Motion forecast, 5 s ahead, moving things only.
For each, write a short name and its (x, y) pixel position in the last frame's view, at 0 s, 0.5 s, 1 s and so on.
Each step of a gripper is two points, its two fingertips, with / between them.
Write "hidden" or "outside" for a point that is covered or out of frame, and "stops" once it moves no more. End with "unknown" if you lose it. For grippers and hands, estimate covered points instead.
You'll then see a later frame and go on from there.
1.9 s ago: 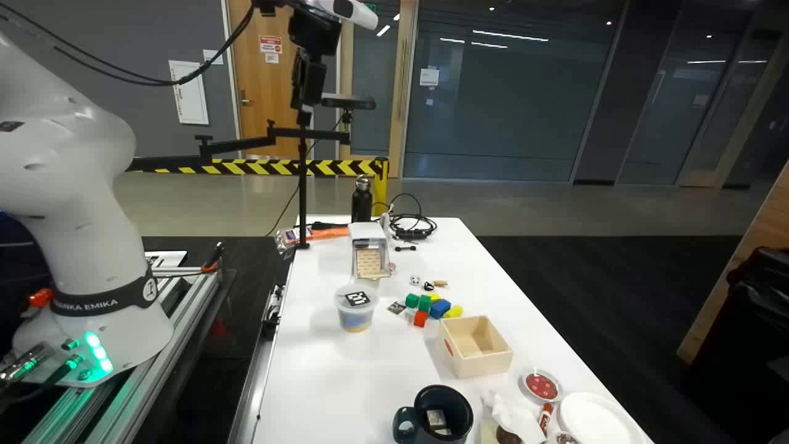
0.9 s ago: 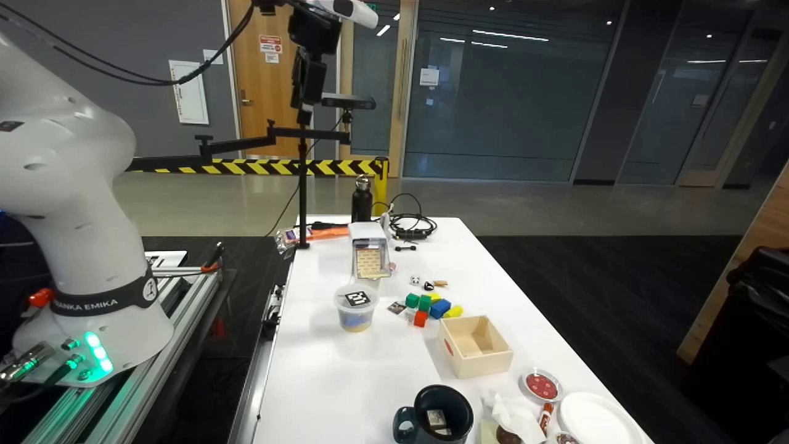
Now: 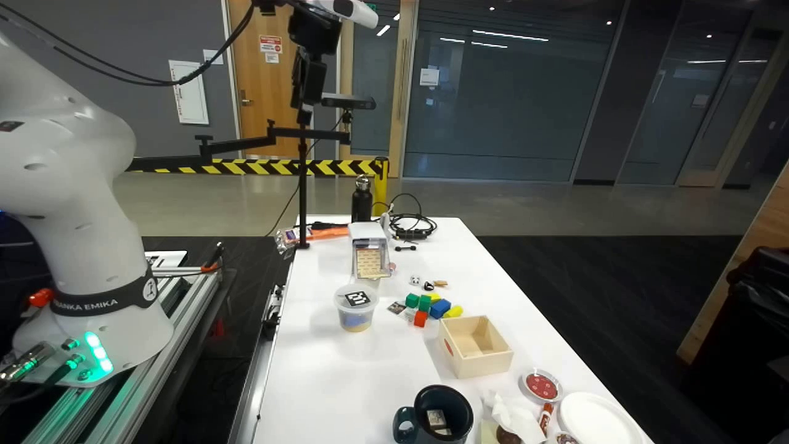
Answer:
gripper: (304, 124)/(298, 110) (304, 124)/(298, 110) (304, 124)/(298, 110) (304, 124)/(298, 110) (304, 124)/(298, 110) (313, 125)/(307, 111) (375, 139)/(361, 127) (415, 162)/(396, 151) (426, 179)/(404, 167) (429, 185)/(403, 172) (450, 181)/(420, 172)

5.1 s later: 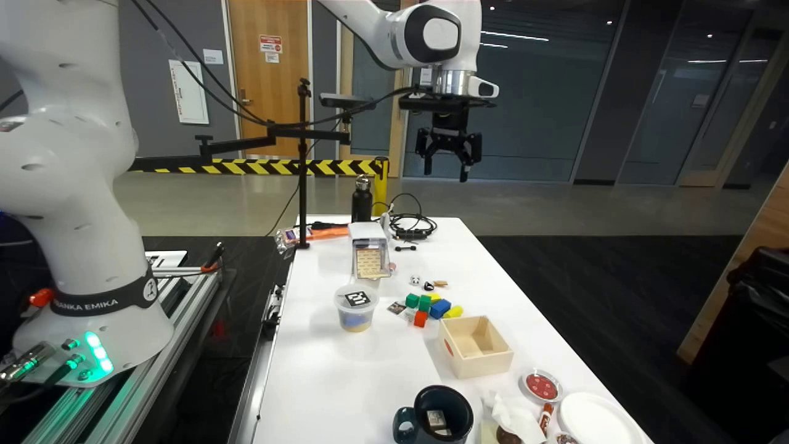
gripper: (463, 181)/(430, 175) (492, 215)/(453, 209) (480, 224)/(445, 220) (467, 239)/(435, 234) (469, 237)/(437, 230) (455, 253)/(424, 244) (429, 279)/(401, 268) (434, 295)/(405, 283) (440, 297)/(410, 287) (439, 303)/(409, 295) (444, 303)/(415, 297)

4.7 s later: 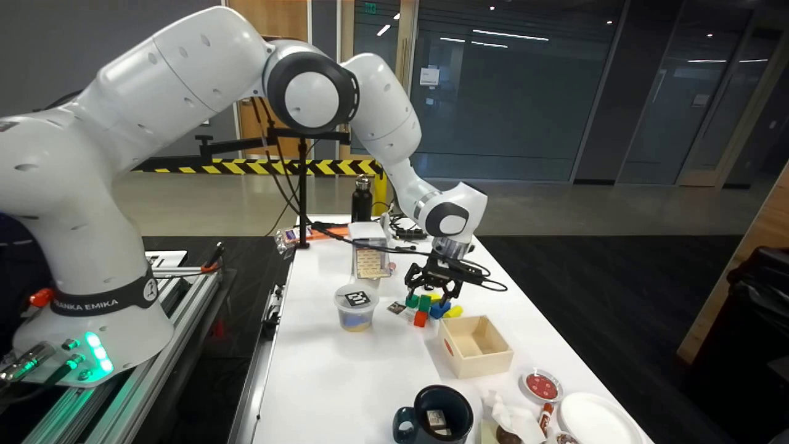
green arch block: (424, 305) (424, 305) (424, 305) (424, 305) (426, 306) (430, 305) (443, 290) (454, 280) (465, 282) (471, 280) (477, 279)
gripper: (440, 307)/(411, 299) (446, 298)/(418, 293) (446, 298)/(419, 293) (444, 307)/(415, 300) (437, 309)/(421, 306) (437, 308)/(425, 305) (451, 290)/(438, 289) (462, 277)/(450, 277) (474, 287)/(461, 287) (479, 283)/(466, 283) (486, 275)/(474, 276)

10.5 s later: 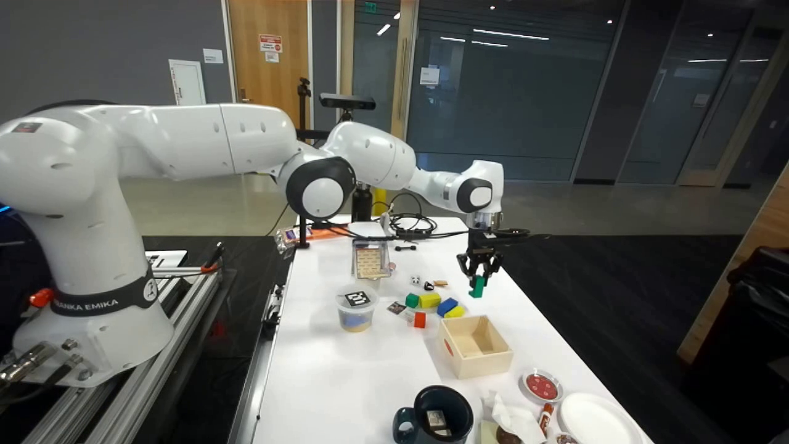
gripper: (485, 285)/(474, 287) (487, 287)/(476, 288) (483, 288)/(472, 289) (482, 292)/(471, 293) (478, 298)/(467, 298) (482, 296)/(462, 297) (489, 287)/(460, 287) (474, 268)/(446, 263) (463, 261)/(435, 253) (469, 259)/(442, 252) (484, 268)/(458, 257)

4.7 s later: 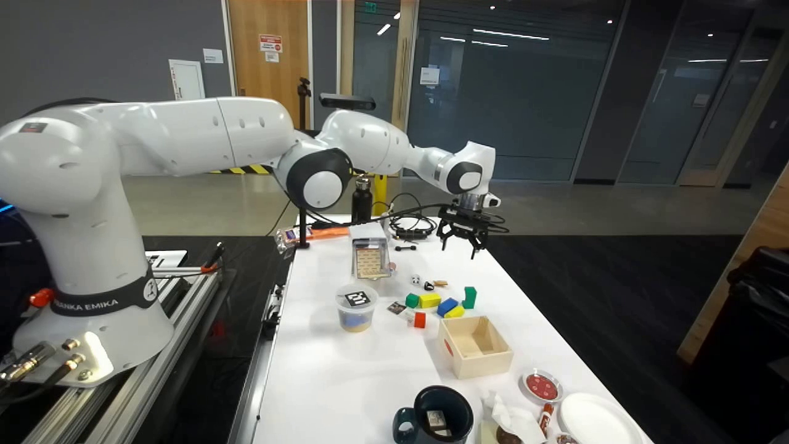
gripper: (472, 258)/(446, 250) (491, 276)/(465, 264) (487, 283)/(461, 268) (474, 279)/(450, 265) (475, 283)/(450, 268) (473, 298)/(448, 282) (469, 297)/(444, 282) (468, 294)/(443, 279) (469, 295)/(444, 281) (459, 300)/(437, 285) (452, 301)/(432, 286)

